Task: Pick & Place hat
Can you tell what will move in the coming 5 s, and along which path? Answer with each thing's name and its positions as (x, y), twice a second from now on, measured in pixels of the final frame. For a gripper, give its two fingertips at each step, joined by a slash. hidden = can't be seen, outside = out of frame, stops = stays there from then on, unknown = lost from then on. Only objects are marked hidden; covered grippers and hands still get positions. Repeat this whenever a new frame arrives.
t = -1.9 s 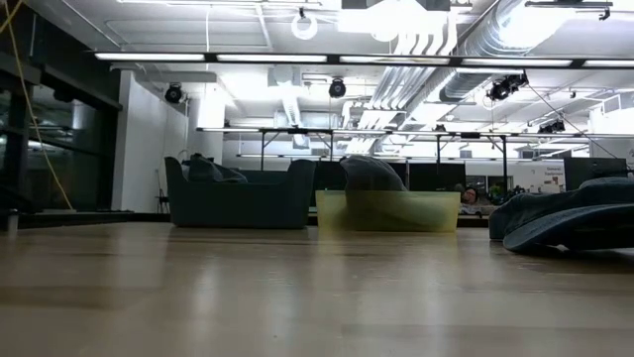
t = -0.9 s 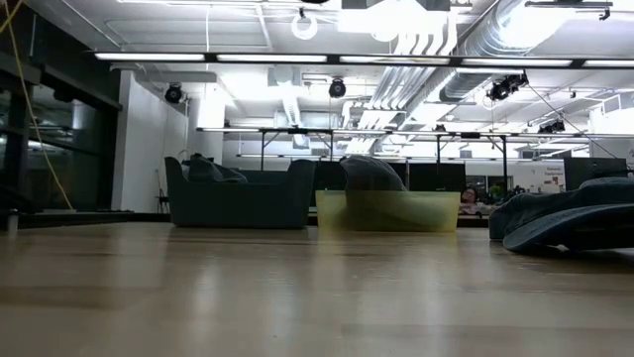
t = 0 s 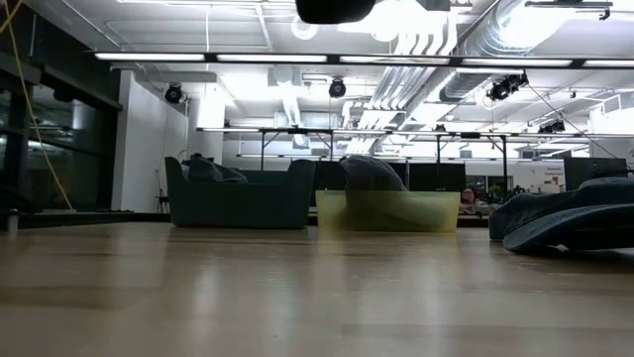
dark navy cap: (335, 3) (353, 9) (354, 11) (353, 13) (355, 18) (355, 22) (358, 23) (337, 30) (276, 52) (257, 87) (261, 126)
robot's left gripper: outside outside outside outside outside outside outside outside (283, 1)/(283, 0) (259, 45)/(259, 44) (268, 87)/(268, 86)
robot's right gripper: outside outside (385, 2)/(385, 1) (378, 2)/(378, 2) (376, 13)/(377, 13) (378, 18)/(378, 18) (379, 23)/(384, 17) (401, 13)/(410, 9) (394, 9)/(402, 13) stops

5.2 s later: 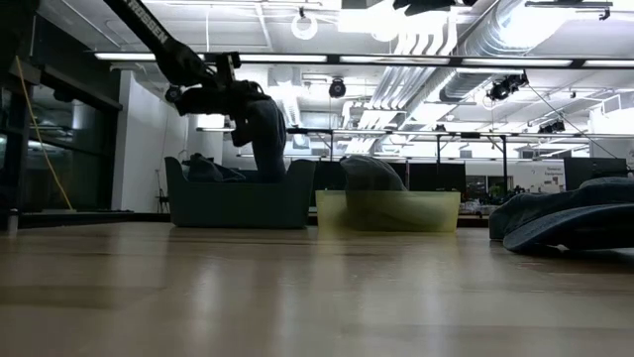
dark navy cap: (265, 142) (270, 150) (275, 158) (276, 161) (271, 160) (268, 159) (257, 156) stops
robot's left gripper: (271, 99)/(271, 98) (272, 99)/(272, 98) (284, 121)/(284, 118) (280, 131)/(280, 117) (260, 136)/(261, 119) (259, 134)/(260, 117) (246, 129)/(250, 113) (242, 144)/(246, 134) (239, 133)/(242, 124) (222, 100)/(225, 92) (202, 56)/(204, 47)
robot's right gripper: (394, 8)/(403, 15) (383, 22)/(394, 27) (380, 20)/(391, 26) (380, 21)/(391, 27) (380, 21)/(391, 27) (381, 21)/(391, 27) (379, 21)/(389, 27) (326, 30)/(338, 39) (299, 48)/(312, 57) (281, 70)/(293, 78) (288, 100)/(303, 106)

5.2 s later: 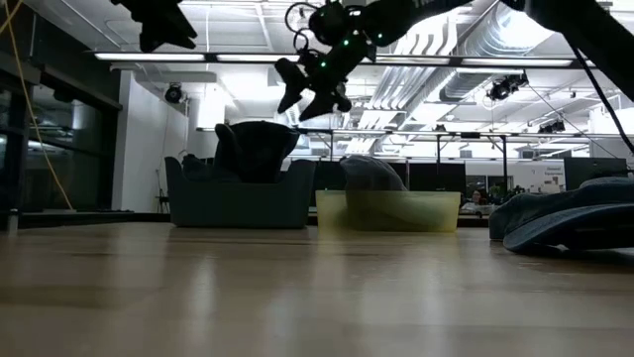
dark navy cap: (254, 160) (254, 160) (254, 160) (255, 157) (257, 155) (260, 152) (263, 149) (256, 155) (251, 167) (248, 178) (247, 179)
robot's right gripper: (281, 108)/(299, 116) (281, 117)/(300, 128) (279, 125)/(296, 136) (285, 129)/(290, 132) (284, 129)/(284, 129) (291, 112)/(291, 112) (289, 105)/(289, 105) (257, 109)/(257, 109) (240, 132)/(241, 132) (234, 157)/(234, 157) (224, 145)/(234, 152)

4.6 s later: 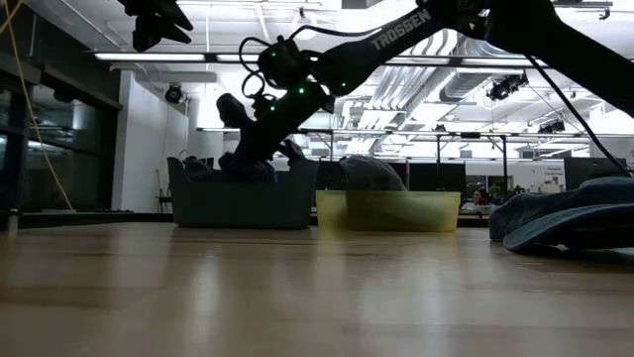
blue denim cap: (580, 215) (580, 215) (580, 215) (580, 215) (580, 215) (580, 215) (580, 215) (580, 215) (579, 218) (579, 226) (580, 228)
robot's right gripper: (232, 159)/(232, 159) (221, 140)/(234, 151) (235, 94)/(251, 108) (280, 37)/(294, 54) (368, 55)/(387, 70) (434, 87)/(459, 91) (500, 126)/(541, 126) (565, 153)/(624, 151) (570, 197)/(632, 195) (566, 227)/(628, 228) (581, 253)/outside

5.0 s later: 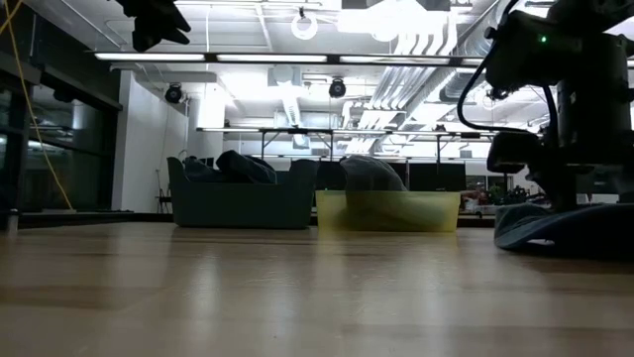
blue denim cap: (580, 228) (582, 228) (543, 181) (503, 134) (458, 88) (410, 46) (394, 28) (398, 31) (397, 44) (377, 60) (359, 60)
robot's left gripper: (189, 43)/(190, 32) (189, 43)/(191, 32) (189, 43)/(191, 32) (190, 40)/(191, 29) (196, 30)/(197, 16) (232, 30)/(231, 13) (296, 6)/outside (331, 55)/(333, 16) (343, 52)/(346, 7) (342, 60)/(347, 18) (343, 72)/(351, 30)
robot's right gripper: (581, 253)/outside (596, 255)/(600, 256) (555, 222)/(558, 223) (497, 142)/(498, 143) (445, 77)/(446, 78) (407, 33)/(407, 33) (393, 14)/(393, 15) (396, 14)/(396, 14) (402, 31)/(402, 31) (376, 51)/(376, 51) (361, 49)/(361, 50)

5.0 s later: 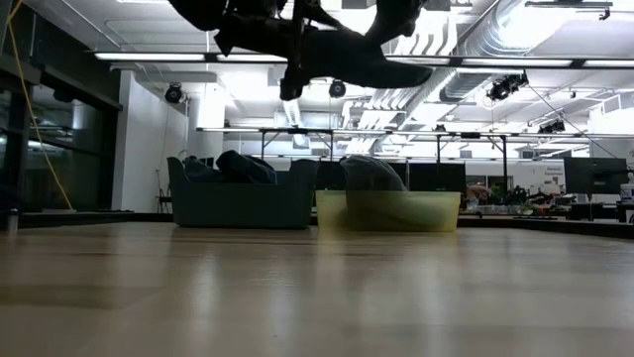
blue denim cap: (359, 60) (349, 55) (344, 55) (348, 59) (349, 73) (326, 104) (297, 130) (278, 146) (284, 166) (280, 167) (273, 165)
robot's left gripper: (343, 72)/(351, 30) (345, 73)/(353, 31) (341, 82)/(351, 46) (346, 65)/(346, 62) (345, 65)/(346, 64) (330, 93)/(330, 93) (290, 134)/(290, 134) (274, 146)/(275, 145) (287, 169)/(288, 169) (283, 171)/(290, 168) (274, 162)/(295, 151)
robot's right gripper: (361, 49)/(361, 50) (351, 44)/(352, 45) (344, 36)/(345, 36) (344, 37)/(345, 37) (349, 27)/(352, 32) outside/(392, 13) (402, 1)/(408, 17) (401, 0)/(408, 15) outside/(405, 14) outside/(405, 8) outside/(407, 7)

